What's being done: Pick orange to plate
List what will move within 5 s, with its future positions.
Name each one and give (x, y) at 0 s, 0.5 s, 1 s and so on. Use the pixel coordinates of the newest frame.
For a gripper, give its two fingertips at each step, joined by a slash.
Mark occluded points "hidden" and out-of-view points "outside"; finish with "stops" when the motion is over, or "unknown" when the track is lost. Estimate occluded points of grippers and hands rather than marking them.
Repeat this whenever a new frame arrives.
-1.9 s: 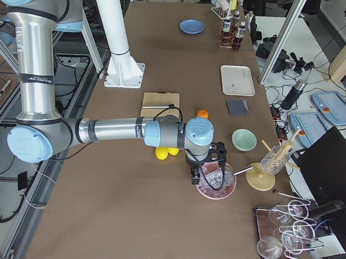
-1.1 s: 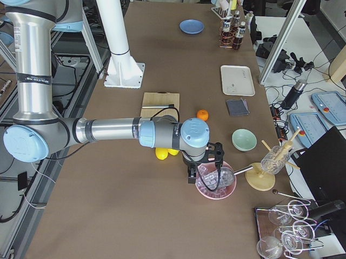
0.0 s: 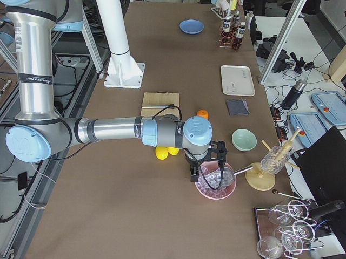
robot's left gripper: outside outside outside outside (190, 3)/(188, 7) (188, 14)/(186, 17) (187, 19)/(184, 22) (188, 21)/(185, 24) (187, 24)/(187, 25) (188, 24)/(188, 24) (190, 22)/(190, 22)
robot's right gripper: (195, 156)/(195, 176) (196, 154)/(195, 174) (196, 153)/(195, 173) (196, 152)/(196, 172) (197, 149)/(197, 169) (198, 147)/(198, 167) (197, 148)/(197, 168) (197, 148)/(196, 168) (196, 148)/(196, 168) stops

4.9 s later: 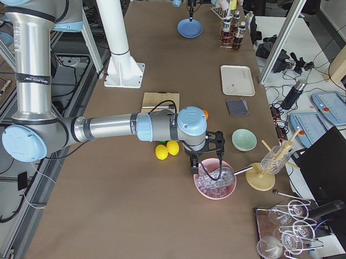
blue plate: (190, 28) (192, 31) (194, 34) (191, 49) (187, 66) (186, 71) (185, 75) stops
robot's left gripper: (189, 22)/(189, 22) (192, 20)/(192, 20) (192, 26)/(192, 26) (191, 42)/(191, 42) (183, 59)/(183, 59) (181, 66)/(181, 67) (181, 67)/(182, 68) (186, 61)/(188, 64) (188, 58)/(191, 62) stops
robot's right gripper: (195, 149)/(195, 169) (194, 147)/(193, 167) (199, 136)/(200, 155) (209, 117)/(211, 133) (209, 107)/(211, 122) (209, 104)/(210, 118) (209, 102)/(210, 116) (209, 99)/(210, 112) (206, 105)/(207, 116) (202, 109)/(203, 120) (203, 111)/(204, 119)

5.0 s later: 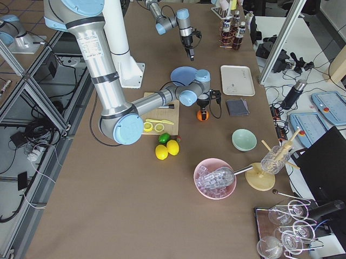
orange: (202, 115) (200, 97) (197, 80) (189, 77) (184, 75) stops
robot's left gripper: (188, 58)/(191, 62) (194, 51)/(196, 54) (199, 35)/(200, 38) (201, 24)/(203, 27) (198, 25)/(200, 28) (198, 25)/(200, 28) (196, 21)/(196, 25) (197, 4)/(195, 10) outside stops
robot's right gripper: (203, 111)/(204, 119) (206, 93)/(207, 101) (196, 76)/(197, 83) (185, 71)/(186, 77) (183, 73)/(185, 79) (185, 73)/(187, 81) (189, 62)/(190, 72) (202, 88)/(205, 98) (206, 142)/(210, 158) (192, 172)/(193, 192) (191, 173)/(192, 194)

